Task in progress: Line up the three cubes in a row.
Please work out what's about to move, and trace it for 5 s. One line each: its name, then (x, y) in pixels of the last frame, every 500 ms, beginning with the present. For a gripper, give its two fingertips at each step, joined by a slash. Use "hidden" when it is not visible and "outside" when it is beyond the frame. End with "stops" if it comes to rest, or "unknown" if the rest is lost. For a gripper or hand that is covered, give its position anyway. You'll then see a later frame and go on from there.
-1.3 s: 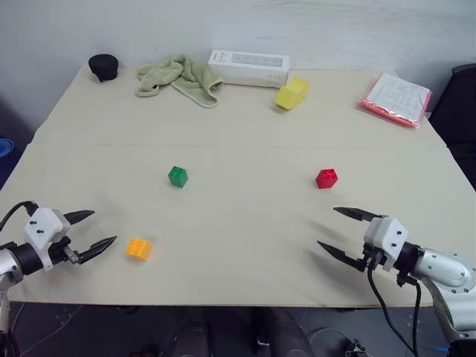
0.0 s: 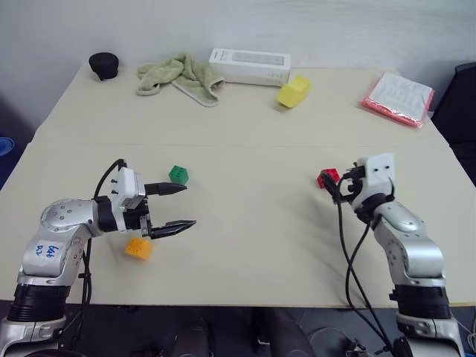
red toy brick: (326, 178) (305, 185) (288, 211) (286, 225) (286, 225) (286, 225) (288, 226) stops
green toy brick: (178, 176) (178, 176) (178, 176) (178, 176) (178, 176) (178, 176) (188, 179) (209, 186) (228, 213) (234, 218) (239, 223)
orange toy brick: (138, 249) (138, 249) (138, 249) (138, 249) (138, 249) (138, 249) (141, 247) (143, 246) (145, 244) (147, 242) (149, 240)
left gripper: (187, 187)/(196, 222) (188, 188)/(198, 222) (182, 192)/(191, 226) (176, 190)/(186, 219) (176, 184)/(185, 202) (176, 178)/(184, 185) (188, 176)/(197, 185) (213, 181)/(218, 195) (231, 200)/(230, 220) (227, 192)/(228, 217) (224, 183)/(226, 215)
right gripper: (338, 177)/(322, 173) (306, 178)/(297, 190) (285, 201)/(284, 219) (287, 209)/(285, 230) (300, 195)/(291, 222) (314, 182)/(296, 215) (323, 181)/(304, 217) (333, 193)/(315, 232) (340, 202)/(324, 242) (337, 205)/(321, 244) (333, 207)/(317, 245)

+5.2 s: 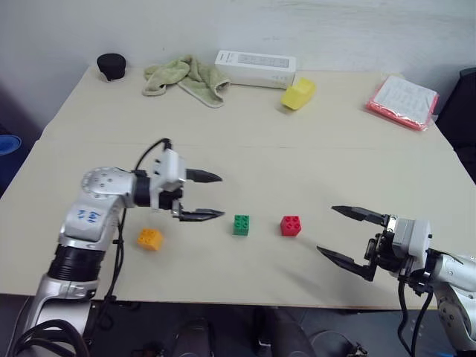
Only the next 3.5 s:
orange toy brick: (150, 239) (148, 240) (147, 240) (156, 238) (177, 231) (192, 224) (194, 217) (194, 217)
left gripper: (222, 179)/(225, 213) (96, 195)/(116, 217) (116, 213)/(121, 245) (157, 222)/(155, 251) (187, 223)/(183, 243) (206, 222)/(202, 237) (207, 212)/(203, 234) (147, 208)/(147, 238)
right gripper: (332, 208)/(316, 246) (316, 198)/(302, 239) (307, 200)/(298, 242) (309, 203)/(300, 245) (314, 205)/(303, 246) (318, 208)/(306, 246) (317, 207)/(303, 245) (346, 202)/(335, 242)

